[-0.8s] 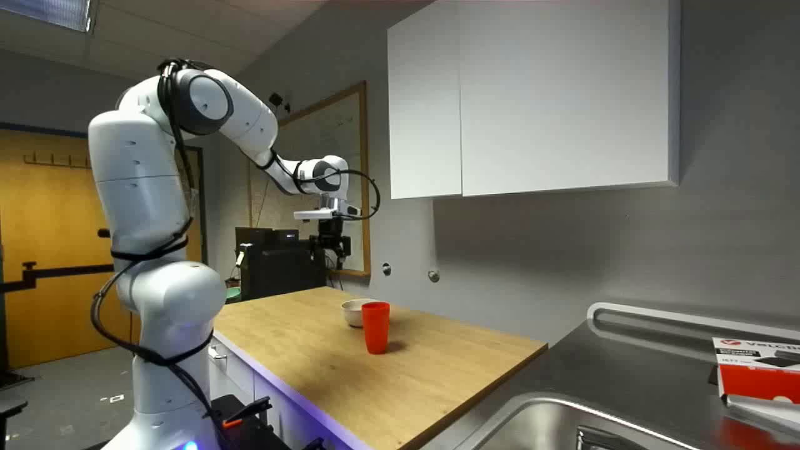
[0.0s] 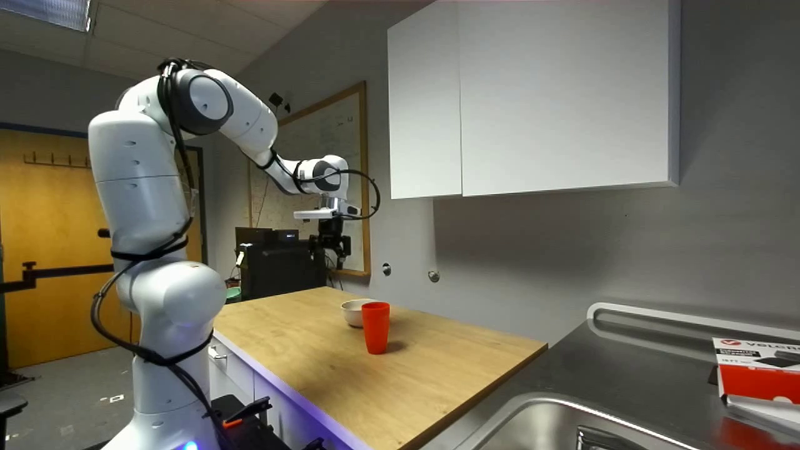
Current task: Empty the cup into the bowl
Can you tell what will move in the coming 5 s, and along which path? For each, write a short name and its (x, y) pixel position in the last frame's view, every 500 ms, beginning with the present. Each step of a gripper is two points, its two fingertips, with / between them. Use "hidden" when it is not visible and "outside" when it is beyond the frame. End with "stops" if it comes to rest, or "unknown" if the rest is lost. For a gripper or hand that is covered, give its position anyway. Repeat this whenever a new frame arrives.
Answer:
gripper: (339, 269)/(317, 268) (343, 272)/(322, 270) (362, 280)/(341, 277) (375, 295)/(357, 288) (378, 313)/(362, 301) (379, 329)/(365, 314) (380, 317)/(365, 301) (385, 310)/(371, 294) (387, 317)/(374, 300) (390, 326)/(379, 309) (393, 335)/(385, 320)

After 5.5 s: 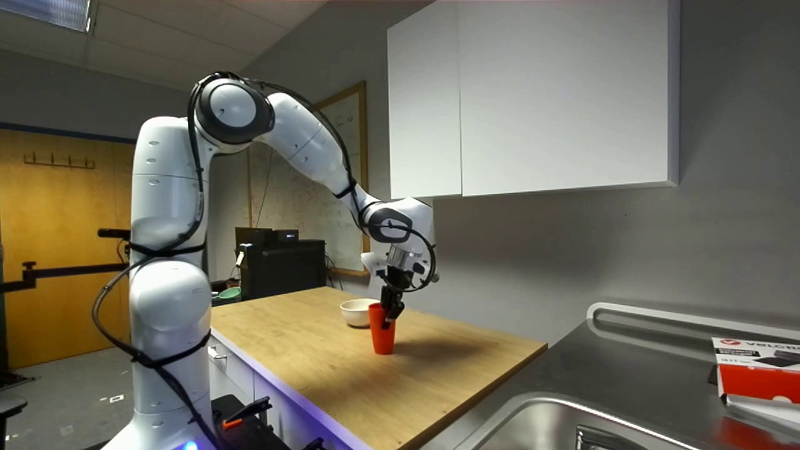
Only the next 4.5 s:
red plastic cup: (382, 328) (372, 308) (375, 287) (374, 283) (372, 282) (373, 280) (379, 273) (382, 265) (378, 260) (378, 256)
gripper: (386, 330)/(384, 326) (378, 307)/(377, 306) (380, 279)/(379, 279) (367, 272)/(367, 272) (368, 272)/(368, 273) (370, 268)/(370, 269) (375, 261)/(375, 262) (376, 253)/(376, 254) (370, 249)/(371, 250) (369, 246)/(370, 247)

